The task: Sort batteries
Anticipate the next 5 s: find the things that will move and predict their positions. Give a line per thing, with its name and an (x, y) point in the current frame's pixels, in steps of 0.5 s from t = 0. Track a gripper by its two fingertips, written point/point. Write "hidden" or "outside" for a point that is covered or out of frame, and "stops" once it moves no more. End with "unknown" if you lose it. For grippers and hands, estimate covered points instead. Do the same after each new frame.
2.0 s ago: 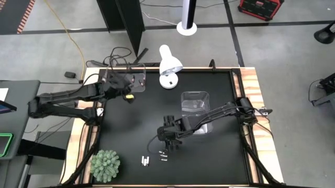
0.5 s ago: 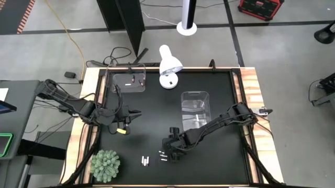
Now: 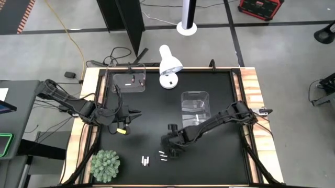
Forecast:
left gripper: (142, 114)/(141, 111) (142, 119)/(142, 115) (150, 129)/(149, 124) (151, 138)/(153, 134) (149, 144)/(153, 142) (144, 153)/(149, 153) (143, 156)/(148, 156) stops

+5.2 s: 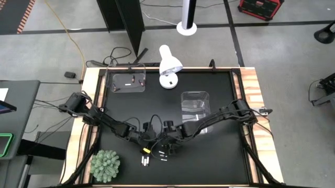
black battery: (144, 154) hidden hidden hidden hidden hidden hidden (125, 76) stops
left gripper: (143, 154)/(146, 154) (140, 128)/(141, 127) (135, 97)/(133, 95) (119, 80)/(117, 78) (124, 79)/(122, 78) (126, 80)/(124, 78) (125, 80)/(122, 77) (124, 82)/(122, 78) (132, 98)/(130, 94) (137, 113)/(137, 111) (136, 120)/(135, 119)

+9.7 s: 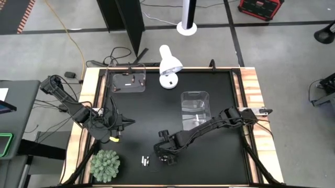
right gripper: (161, 154)/(162, 151) (163, 151)/(163, 149) (176, 139)/(176, 137) (189, 126)/(189, 124) (190, 112)/(190, 110) (186, 106)/(187, 104) (189, 108)/(189, 104) (185, 120)/(186, 116) (177, 138)/(178, 134) (170, 157)/(170, 152) (165, 162)/(165, 158)

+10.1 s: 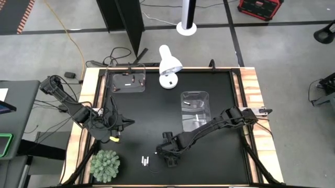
right gripper: (163, 158)/(163, 155) (163, 157)/(163, 155) (164, 156)/(165, 154) (170, 150)/(171, 148) (187, 126)/(187, 124) (187, 120)/(187, 117) (187, 114)/(187, 110) (185, 113)/(185, 109) (178, 134)/(178, 130) (171, 155)/(171, 151) (163, 158)/(163, 153)

